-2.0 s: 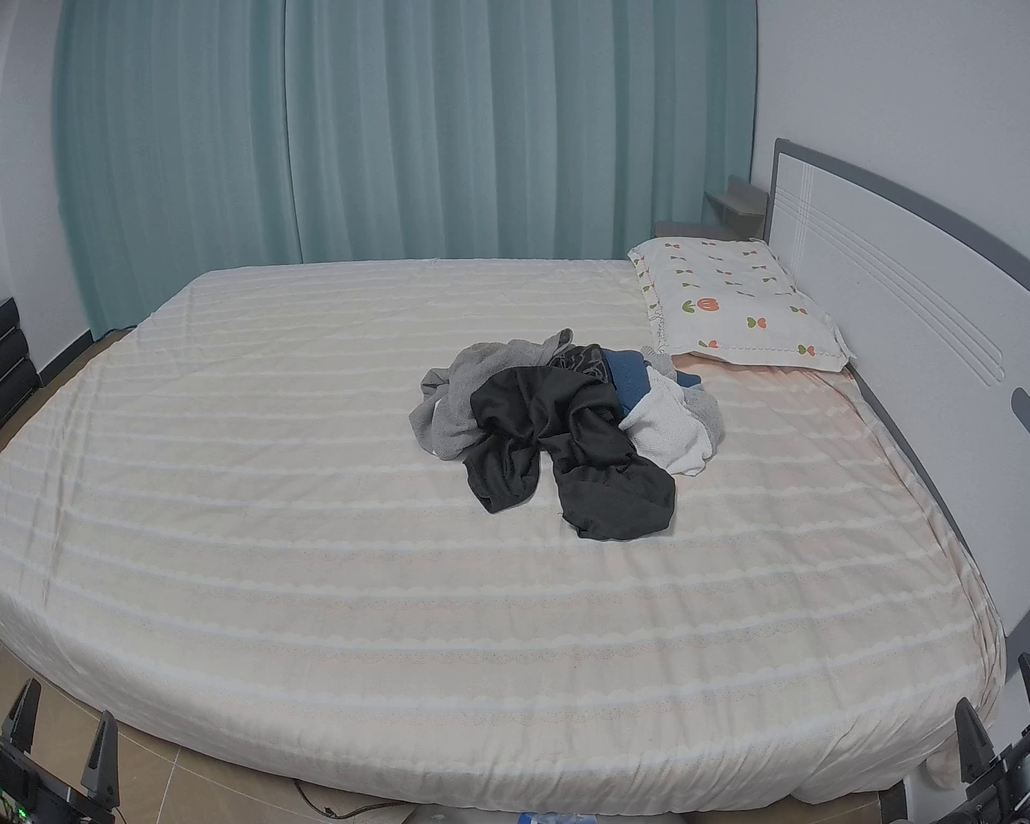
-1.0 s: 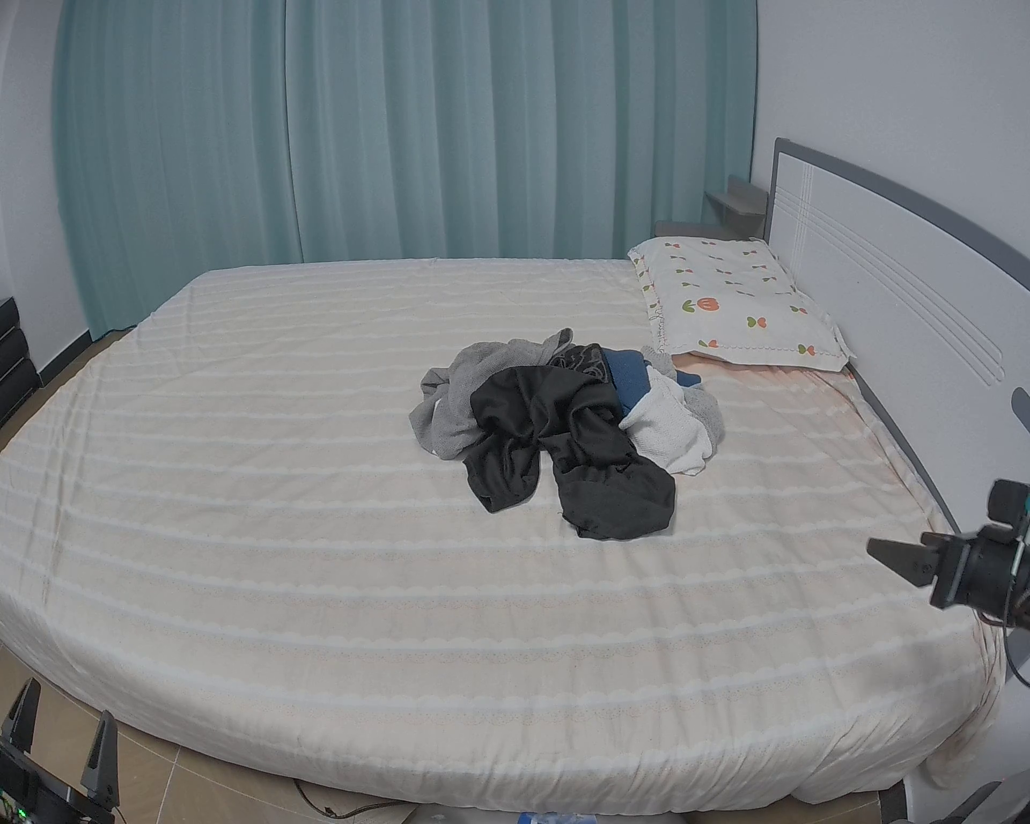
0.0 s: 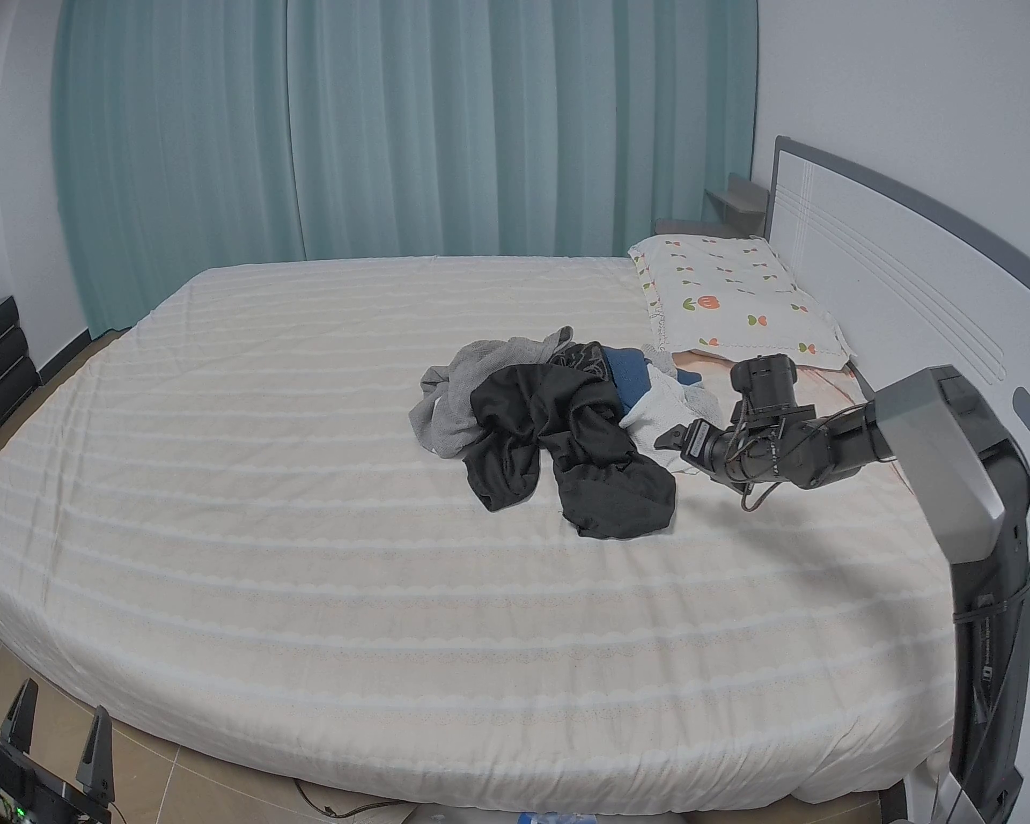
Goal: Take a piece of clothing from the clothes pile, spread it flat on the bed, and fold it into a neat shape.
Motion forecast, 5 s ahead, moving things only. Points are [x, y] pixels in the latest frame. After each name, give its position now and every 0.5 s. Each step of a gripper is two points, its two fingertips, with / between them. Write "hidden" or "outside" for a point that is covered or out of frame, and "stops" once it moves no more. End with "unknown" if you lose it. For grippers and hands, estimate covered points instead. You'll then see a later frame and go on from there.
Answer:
black T-shirt: [566, 447] [566, 447] [566, 447] [564, 442] [562, 436] [582, 424] [611, 409] [622, 390] [620, 384] [617, 378] [623, 397]
robot's left gripper: [38, 684]/[105, 711] [37, 684]/[105, 711] [37, 683]/[105, 711] [38, 684]/[104, 710] [37, 684]/[104, 710] outside/[35, 649] [60, 551]/[128, 580] [243, 555]/[326, 586] [393, 587]/[479, 607] [469, 592]/[550, 600] [492, 587]/[541, 589]
robot's right gripper: [659, 444]/[712, 475] [622, 492]/[674, 521] [604, 478]/[657, 508] [622, 488]/[625, 490] [626, 465]/[629, 468] [656, 339]/[658, 344] [658, 221]/[660, 226] [655, 146]/[656, 152] [649, 140]/[650, 146] [647, 129]/[648, 135] [648, 137]/[650, 143]

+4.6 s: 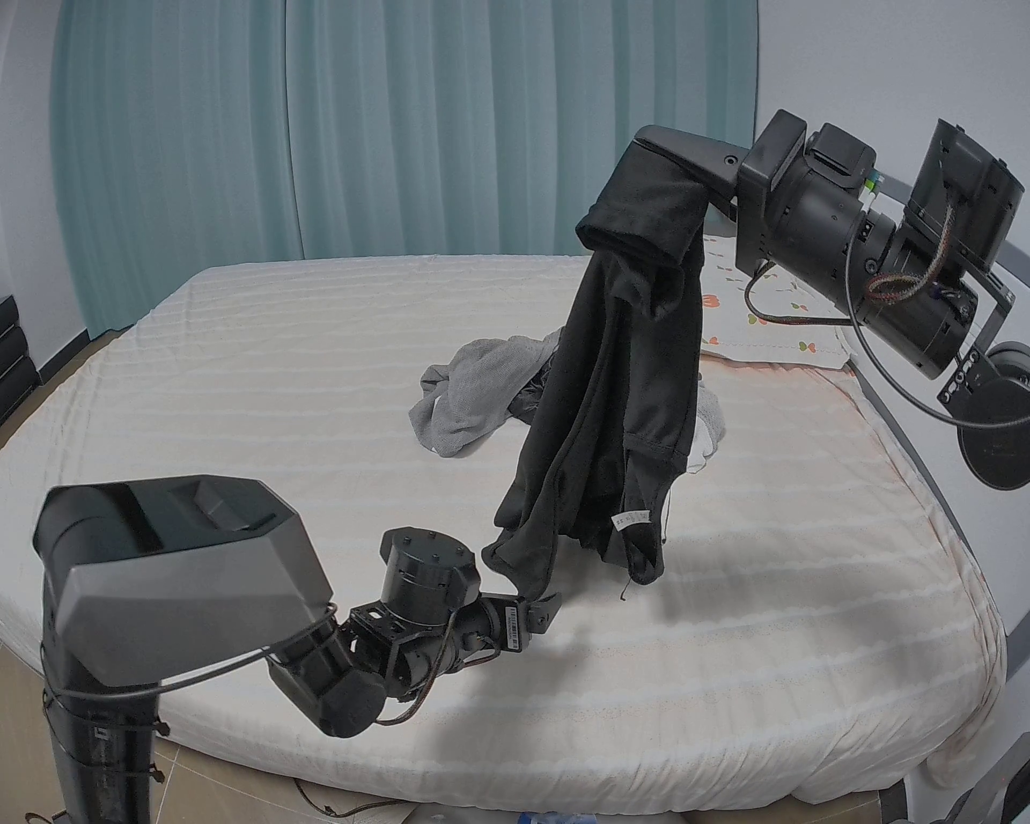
black T-shirt: [616, 377] [625, 402] [620, 416] [589, 410] [574, 496] [561, 546] [562, 537] [564, 530] [575, 528] [606, 530] [630, 532]
robot's left gripper: [474, 591]/[553, 598] [504, 588]/[523, 589] [466, 519]/[470, 518] [397, 302]/[401, 299] [431, 405]/[435, 402] [444, 503]/[448, 501] [433, 513]/[437, 511] [428, 501]/[431, 499] [416, 489]/[420, 486] [412, 481]/[416, 479] [412, 480]/[415, 477]
robot's right gripper: [646, 129]/[647, 135] [652, 143]/[653, 149] [665, 232]/[667, 237] [701, 144]/[703, 149] [650, 366]/[653, 369] [651, 440]/[654, 444] [655, 443]/[657, 446] [656, 436]/[658, 439] [655, 437]/[657, 440] [656, 444]/[659, 447] [663, 436]/[666, 439]

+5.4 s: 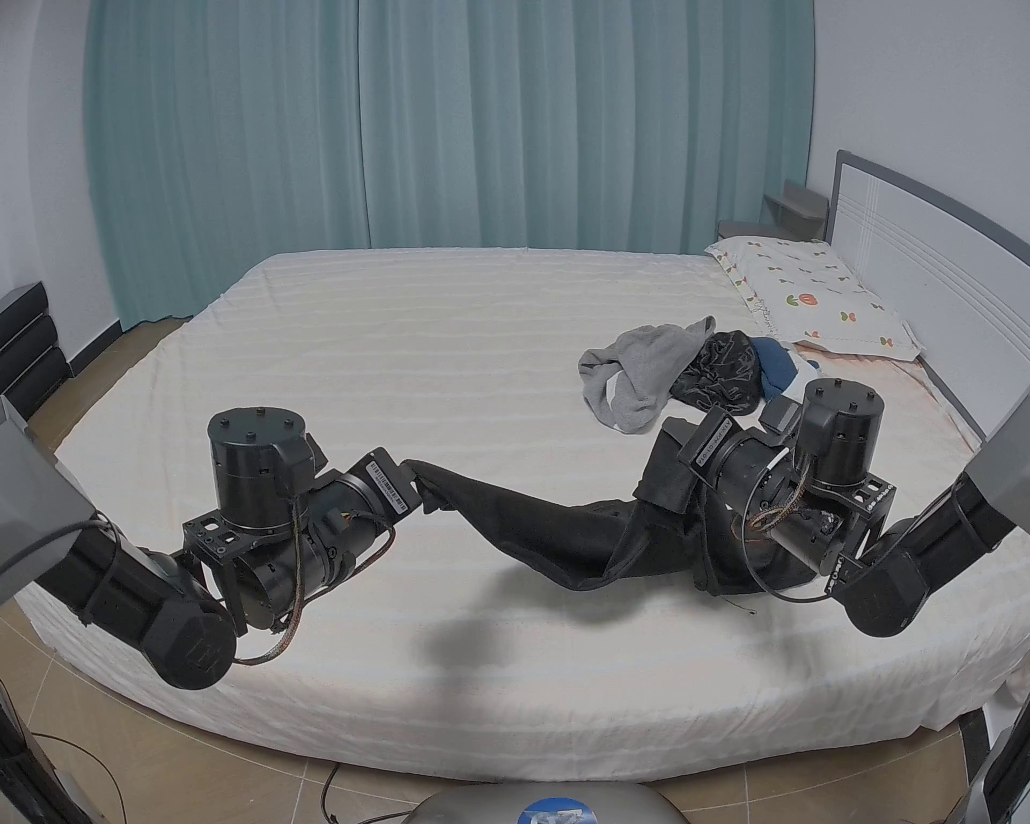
black T-shirt: [641, 528] [644, 523] [647, 520] [644, 525] [644, 530] [627, 482] [592, 406] [599, 454] [583, 507] [573, 568] [573, 576]
robot's left gripper: [407, 475]/[411, 472] [393, 462]/[397, 459] [383, 455]/[386, 452] [371, 473]/[375, 470] [351, 494]/[355, 491] [300, 446]/[304, 444] [277, 254]/[281, 249] [354, 275]/[357, 271] [396, 344]/[399, 341] [417, 424]/[429, 417] [377, 484]/[425, 444]
robot's right gripper: [669, 421]/[672, 424] [676, 406]/[679, 409] [672, 395]/[675, 398] [677, 393]/[680, 396] [729, 408]/[732, 411] [838, 316]/[839, 320] [905, 123]/[907, 129] [807, 166]/[809, 171] [748, 261]/[751, 264] [705, 354]/[722, 368] [727, 390]/[767, 429]

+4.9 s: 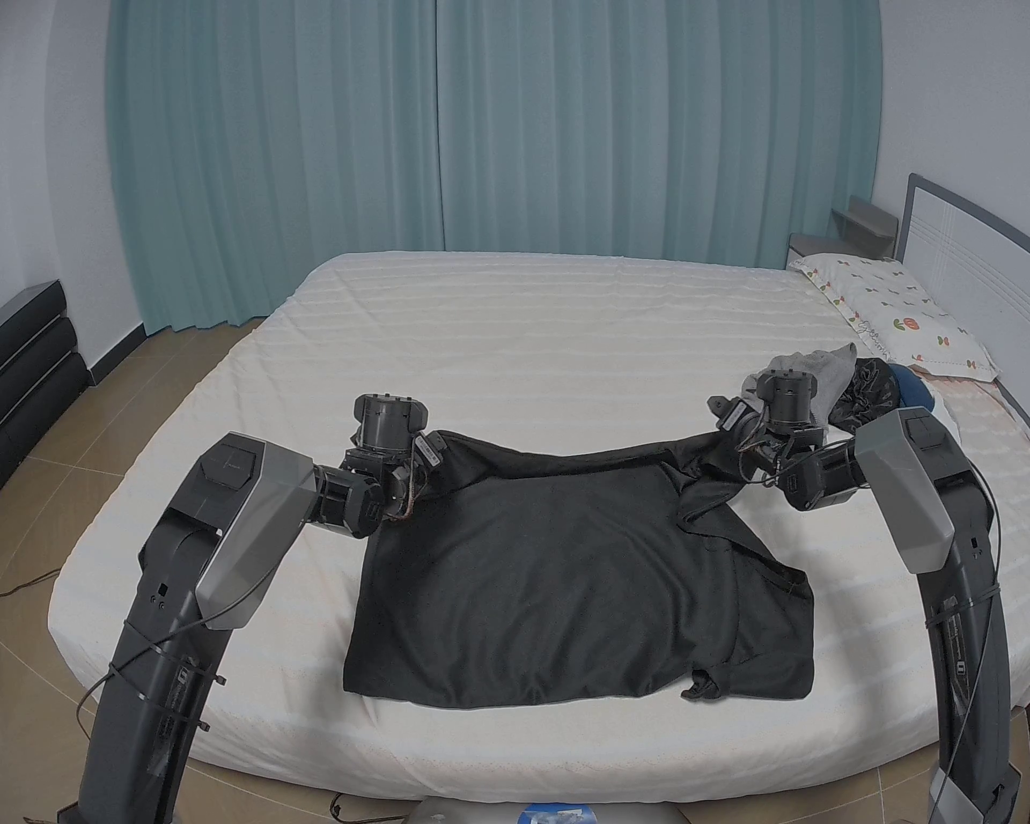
robot's left gripper: [382, 480]/[432, 442] [362, 500]/[408, 455] [342, 534]/[391, 487] [343, 566]/[383, 506] [352, 569]/[388, 507] [354, 590]/[391, 530] stops
robot's right gripper: [715, 400]/[758, 436] [741, 394]/[777, 436] [739, 435]/[777, 477] [700, 468]/[743, 506] [715, 477]/[726, 487] [752, 429]/[754, 432] [742, 423]/[771, 453] [751, 450]/[789, 485] [734, 468]/[765, 486] [781, 465]/[784, 467] [793, 459]/[798, 462]

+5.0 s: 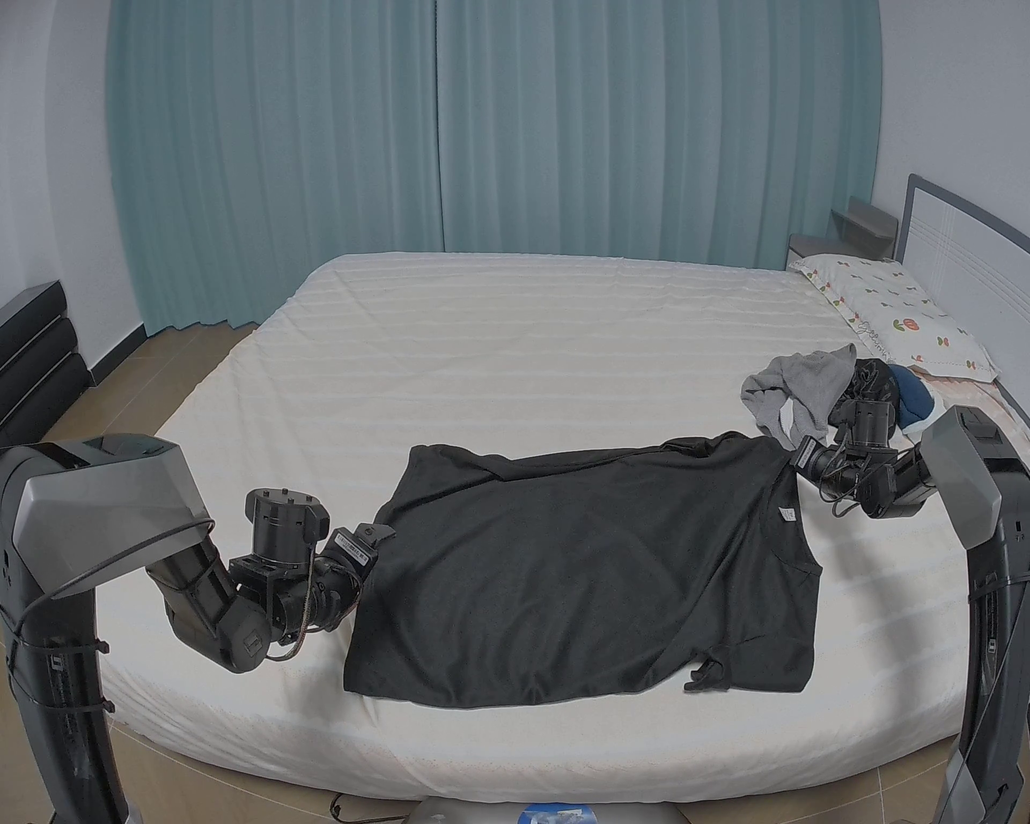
black T-shirt: [587, 568] [587, 568] [584, 546] [579, 539] [563, 543] [546, 546] [533, 549] [533, 549] [533, 545] [534, 539] [535, 532]
robot's left gripper: [354, 595]/[390, 536] [354, 596]/[390, 538] [347, 599]/[385, 538] [347, 618]/[388, 558] [332, 623]/[379, 566] [311, 641]/[358, 586] [283, 652]/[333, 605] [304, 633]/[313, 624] [301, 621]/[305, 618] [294, 608]/[298, 604] [285, 562]/[288, 558]
robot's right gripper: [793, 459]/[798, 462] [784, 463]/[818, 502] [805, 507]/[838, 553] [802, 519]/[832, 570] [790, 539]/[822, 588] [770, 562]/[805, 609] [765, 560]/[799, 605] [749, 574]/[785, 617] [718, 584]/[758, 624] [734, 567]/[736, 569] [727, 497]/[729, 499]

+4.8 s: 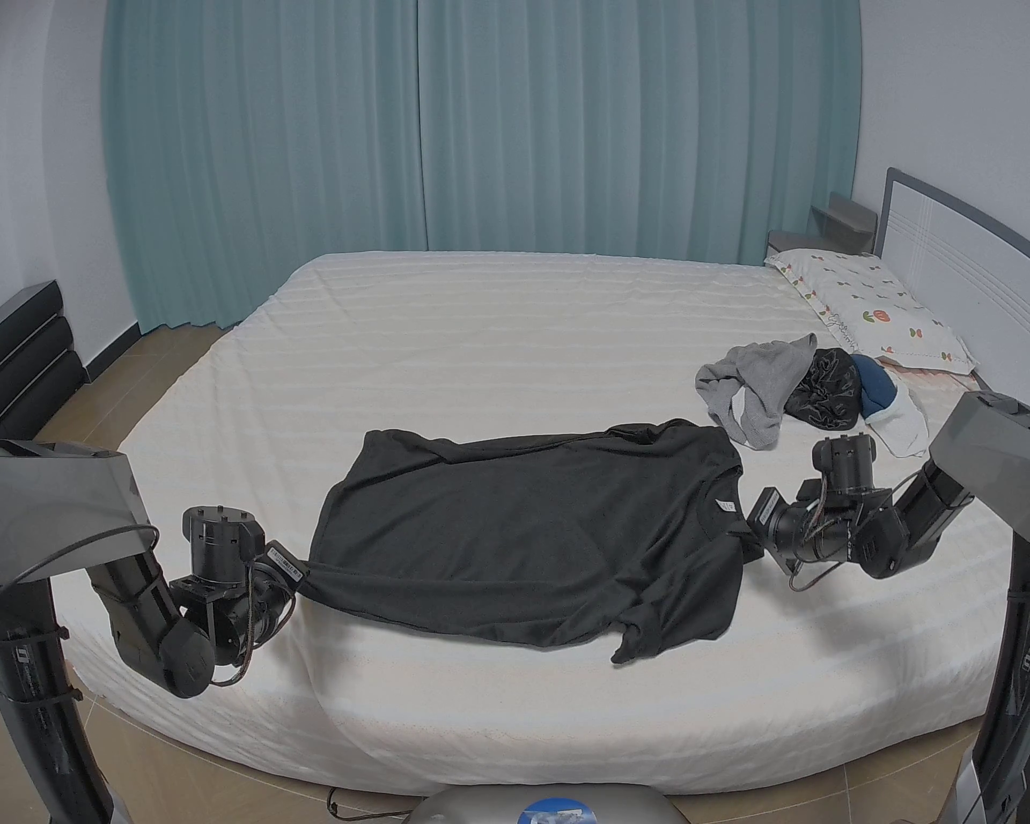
black T-shirt: [534, 536] [537, 527] [538, 523] [538, 523] [537, 524] [536, 525] [543, 546] [549, 568] [548, 585] stops
robot's left gripper: [287, 576]/[290, 572] [288, 564]/[290, 560] [290, 572]/[293, 568] [289, 577]/[291, 574] [289, 578]/[291, 574] [286, 586]/[289, 583] [267, 598]/[271, 595] [257, 652]/[261, 650] [266, 684]/[271, 682] [238, 682]/[307, 662] [243, 646]/[303, 610]
robot's right gripper: [731, 529]/[733, 532] [722, 478]/[724, 481] [701, 468]/[738, 511] [707, 536]/[749, 572] [686, 559]/[731, 590] [714, 582]/[716, 583] [768, 602]/[770, 604] [809, 660]/[812, 662] [817, 702]/[820, 703] [779, 674]/[829, 688] [769, 620]/[813, 649]

